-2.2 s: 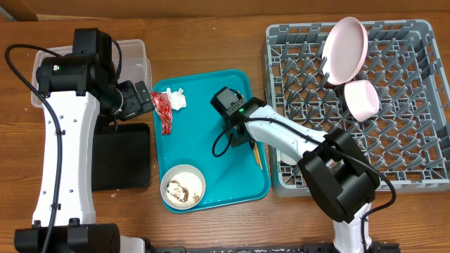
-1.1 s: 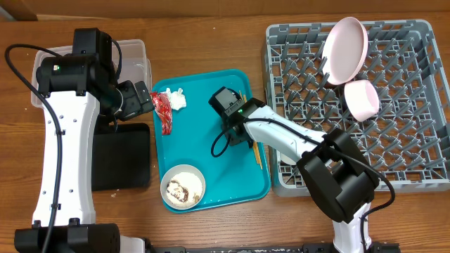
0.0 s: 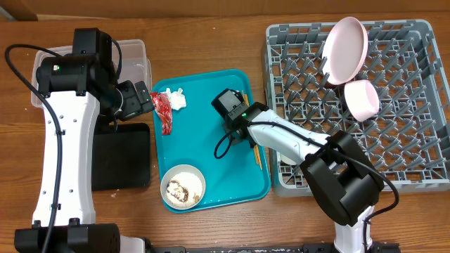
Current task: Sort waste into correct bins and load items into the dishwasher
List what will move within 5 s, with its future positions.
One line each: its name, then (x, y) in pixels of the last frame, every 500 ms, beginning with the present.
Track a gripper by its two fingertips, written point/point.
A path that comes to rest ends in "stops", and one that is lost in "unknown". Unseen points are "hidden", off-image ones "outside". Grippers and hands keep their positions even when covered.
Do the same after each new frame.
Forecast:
wooden chopstick: (250, 128) (248, 128) (246, 128) (245, 128) (244, 125) (239, 111) (235, 97) (280, 78) (289, 76) (281, 89) (276, 99)
robot's right gripper: (239, 129)/(249, 125) (240, 134)/(249, 130) (244, 127)/(253, 122) (235, 117)/(247, 112) (240, 133)/(247, 130) (246, 132)/(246, 132) (239, 101)/(239, 101) (282, 80)/(282, 80) (293, 83)/(293, 83) (274, 83)/(295, 81) (253, 89)/(277, 83)

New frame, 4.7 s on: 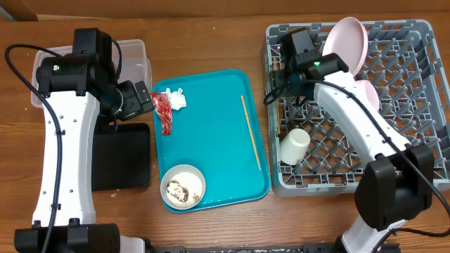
wooden chopstick: (251, 133) (251, 133) (251, 133) (251, 133) (252, 136) (252, 136) (252, 136) (252, 136) (252, 136) (251, 137) (249, 122)
robot's right gripper: (275, 85)/(299, 82) (240, 102)/(260, 95) (243, 121)/(257, 115) (244, 120)/(252, 117) (249, 125)/(249, 125) (246, 102)/(246, 102) (272, 76)/(272, 76) (245, 101)/(261, 95) (240, 129)/(255, 122) (248, 127)/(249, 127) (247, 117)/(247, 117)

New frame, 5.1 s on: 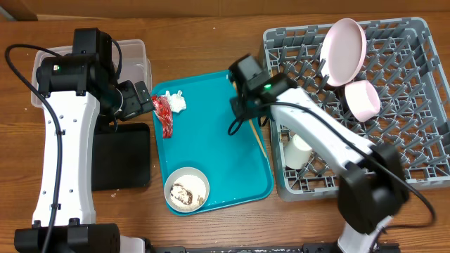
wooden chopstick: (249, 118) (283, 83) hidden hidden hidden hidden hidden hidden hidden hidden hidden
robot's right gripper: (245, 105)/(245, 105) (280, 67)/(280, 67) (263, 81)/(289, 73) (228, 85)/(268, 61) (237, 119)/(275, 92) (291, 90)/(343, 69) (314, 86)/(359, 78) (302, 147)/(338, 133) (298, 152)/(332, 138) stops

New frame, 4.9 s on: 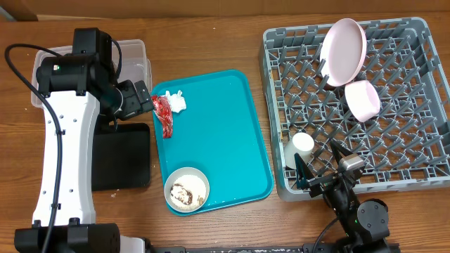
crumpled white tissue: (176, 101) hidden (176, 101) (177, 102) (178, 103) (180, 104) (181, 102) (148, 80) (126, 70) (131, 74) (131, 74)
robot's left gripper: (111, 124)/(148, 108) (144, 123)/(181, 110) (174, 137)/(198, 135) (179, 140)/(208, 138) (168, 97)/(197, 95) (174, 94)/(195, 94) (187, 99)/(188, 99) (151, 64)/(151, 64) (113, 52)/(145, 39) (146, 78)/(179, 70) (154, 108)/(186, 107)

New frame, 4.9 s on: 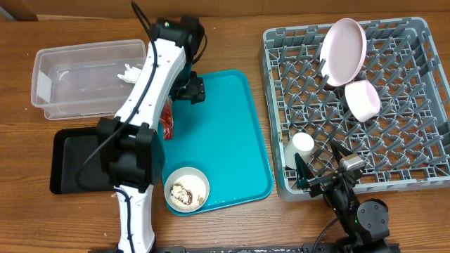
red wrapper: (163, 117) (164, 119) (166, 106) (117, 86) (103, 81) (101, 81) stops
white bowl with food scraps: (186, 190) (186, 190) (186, 190) (186, 190) (186, 190) (186, 190) (186, 190) (183, 194) (180, 197) stops
robot's left gripper: (156, 104)/(191, 103) (161, 122)/(174, 122) (167, 113)/(167, 113) (106, 74)/(123, 66) (100, 90)/(133, 74) (149, 112)/(184, 105) (200, 154)/(233, 161) (196, 178)/(214, 181) (193, 170)/(216, 173) (187, 183)/(212, 185) (200, 138)/(200, 138)

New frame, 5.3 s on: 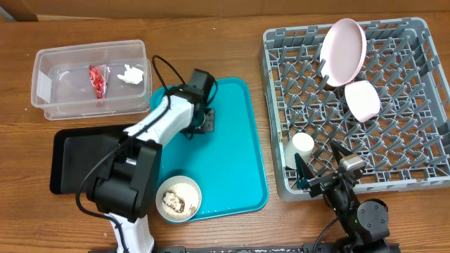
teal tray: (210, 150) (210, 150) (210, 150) (208, 146) (207, 142) (207, 138) stops
white bowl with food scraps: (179, 199) (179, 199) (179, 199) (177, 193) (176, 189) (174, 184) stops
robot's left gripper: (200, 129)/(200, 129) (206, 114)/(206, 114) (206, 104)/(206, 104) (188, 91)/(188, 91) (192, 82)/(192, 82) (202, 77)/(202, 77) (201, 77)/(201, 77) (191, 95)/(193, 95) (163, 98)/(185, 97) (186, 146)/(208, 149) (178, 168)/(194, 167)

